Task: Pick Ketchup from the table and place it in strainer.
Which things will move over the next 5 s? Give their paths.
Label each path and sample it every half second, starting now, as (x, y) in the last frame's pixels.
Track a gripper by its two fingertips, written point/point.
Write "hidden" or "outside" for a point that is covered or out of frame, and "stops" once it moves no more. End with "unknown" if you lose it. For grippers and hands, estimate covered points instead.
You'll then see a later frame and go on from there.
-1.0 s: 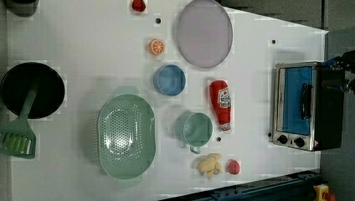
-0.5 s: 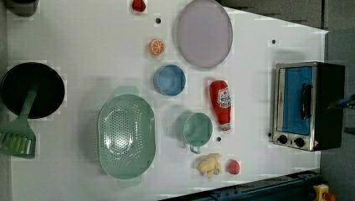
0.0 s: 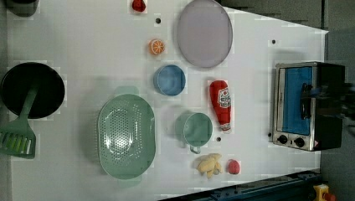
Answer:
red plush ketchup bottle: (221, 104) (221, 104) (221, 104) (221, 104) (222, 104) (229, 102) (246, 103) (270, 100) (216, 120) (172, 131) (151, 134)
robot gripper: (302, 95)/(319, 111) (249, 107)/(267, 105) (235, 102)/(247, 103) (221, 105)/(231, 105) (213, 110)/(223, 109) (218, 108)/(230, 108) (233, 108)/(245, 110) (253, 106)/(267, 112) (200, 130)/(214, 134) (156, 136)/(167, 142) (135, 137)/(146, 141)

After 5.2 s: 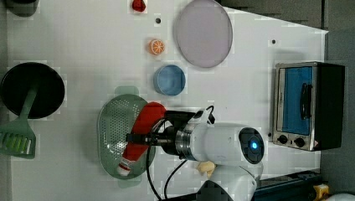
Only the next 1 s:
red plush ketchup bottle: (142, 136) (125, 132) (126, 132)
robot gripper: (126, 138)/(138, 140) (137, 132)/(152, 135) (194, 109)/(217, 119)

